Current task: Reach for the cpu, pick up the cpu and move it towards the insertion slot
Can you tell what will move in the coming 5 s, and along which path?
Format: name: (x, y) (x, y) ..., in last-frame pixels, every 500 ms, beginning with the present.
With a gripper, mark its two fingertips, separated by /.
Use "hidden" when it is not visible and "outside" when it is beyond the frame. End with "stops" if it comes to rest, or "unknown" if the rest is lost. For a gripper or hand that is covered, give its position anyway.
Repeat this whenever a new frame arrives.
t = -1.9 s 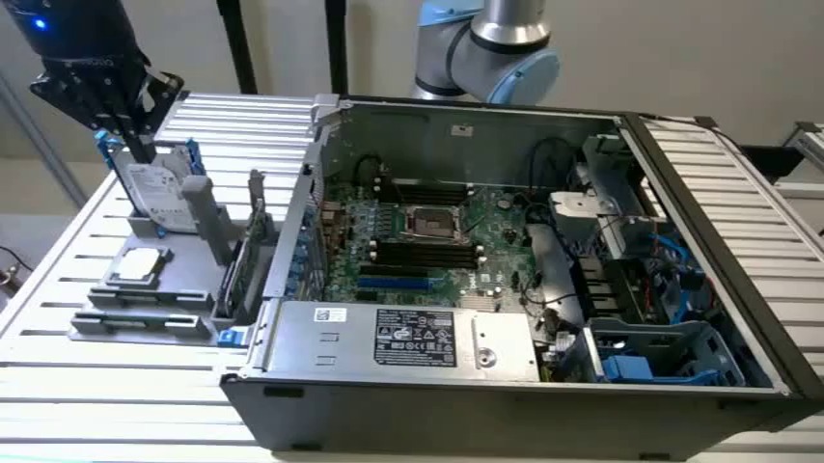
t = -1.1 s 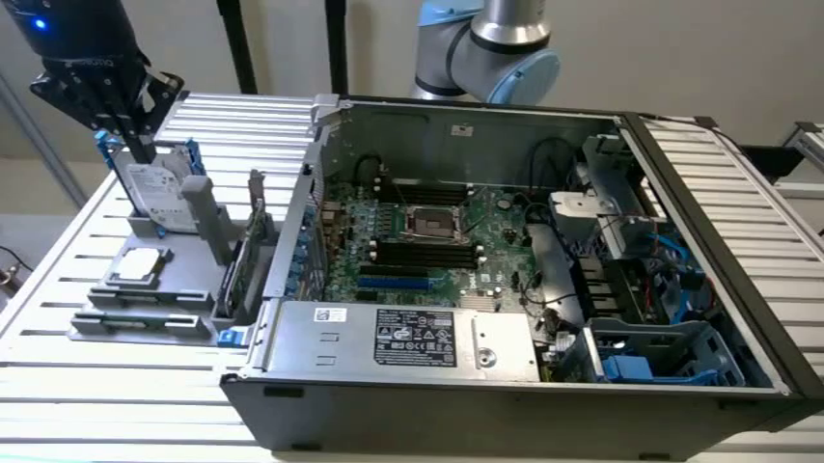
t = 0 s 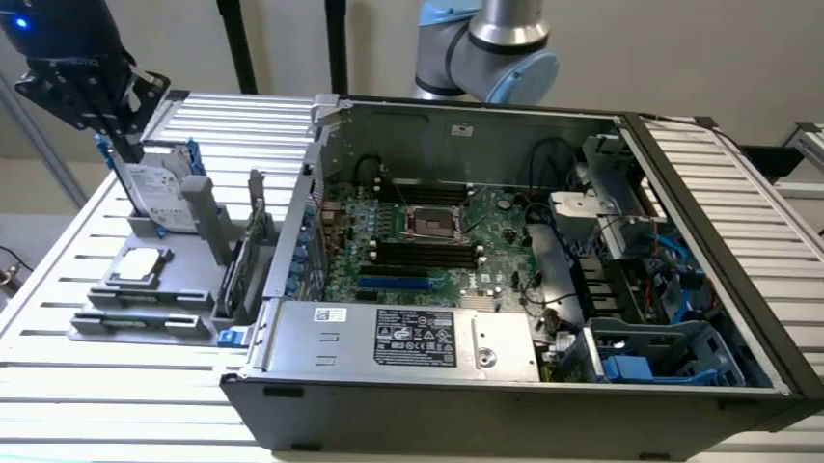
black two-finger gripper: (130, 162)/(138, 161) (108, 161)/(116, 160) (90, 160)/(98, 159) (75, 159)/(82, 158) (71, 159)/(86, 158) (59, 158)/(97, 159) (45, 156)/(106, 157) (37, 153)/(112, 156) (38, 156)/(113, 159) (40, 163)/(114, 167) (42, 173)/(116, 176)

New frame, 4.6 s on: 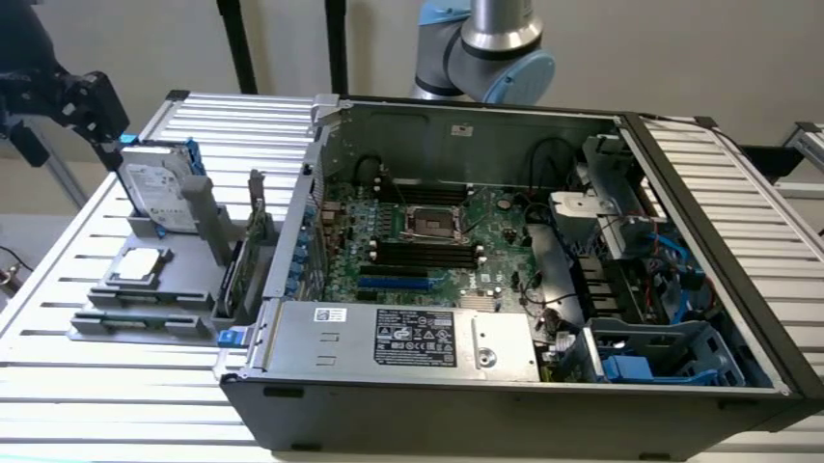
black two-finger gripper: (40, 165)/(115, 168) (42, 175)/(117, 178) (45, 185)/(119, 188) (49, 193)/(123, 196) (54, 198)/(126, 202) (59, 204)/(130, 208) (64, 210)/(134, 214) (68, 216)/(137, 220) (72, 222)/(140, 224) (76, 227)/(144, 229) (81, 231)/(147, 234)

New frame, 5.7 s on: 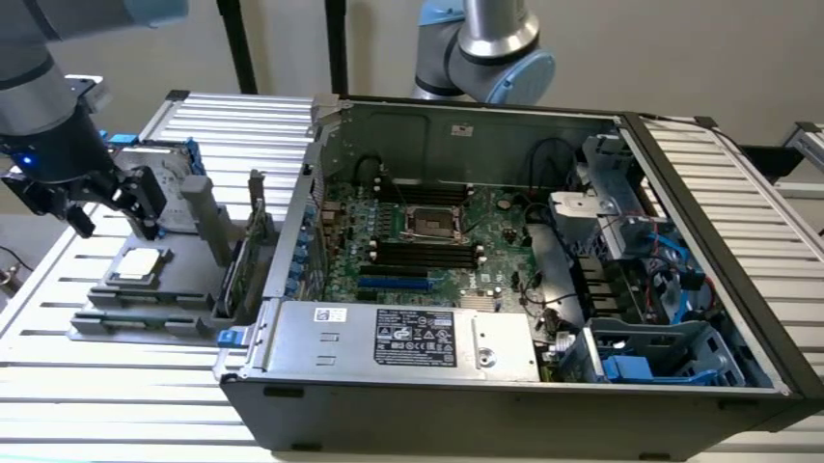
black two-finger gripper: (88, 237)/(152, 239) (91, 241)/(155, 244) (95, 245)/(158, 248) (98, 249)/(160, 251) (100, 251)/(162, 254) (101, 253)/(163, 256) (103, 255)/(163, 258) stops

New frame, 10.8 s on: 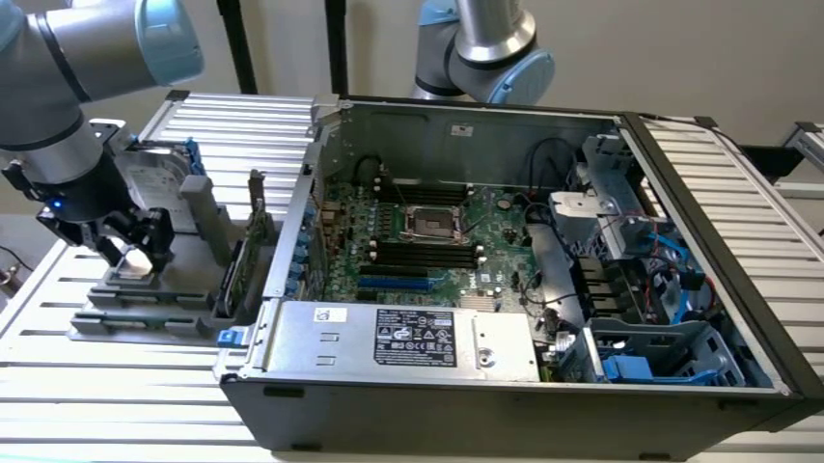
square silver CPU chip: (136, 265) (136, 263) (135, 262) (134, 260) (133, 259) (127, 249) (119, 238) (112, 226) (109, 213) (117, 198) (129, 183)
black two-finger gripper: (116, 266)/(158, 270) (115, 265)/(157, 268) (115, 263)/(157, 266) (114, 262)/(156, 265) (113, 260)/(155, 263) (108, 250)/(149, 253) (101, 238)/(142, 242) (94, 226)/(135, 230) (90, 213)/(133, 217) (98, 198)/(141, 202) (109, 183)/(154, 187)

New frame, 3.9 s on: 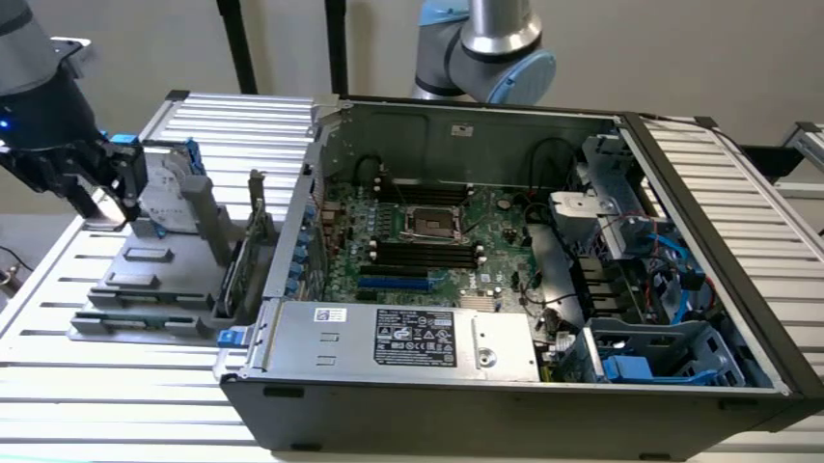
square silver CPU chip: (107, 216) (115, 201) (127, 186) (140, 171) (154, 159) (169, 147) (191, 138) (214, 132) (237, 130) (261, 129) (284, 130)
black two-finger gripper: (89, 216)/(131, 220) (96, 201)/(140, 205) (106, 186)/(152, 190) (118, 171)/(166, 175) (131, 158)/(180, 162) (146, 146)/(195, 150) (167, 136)/(218, 140) (189, 131)/(241, 135) (213, 130)/(264, 134) (236, 129)/(287, 133) (259, 130)/(311, 134)

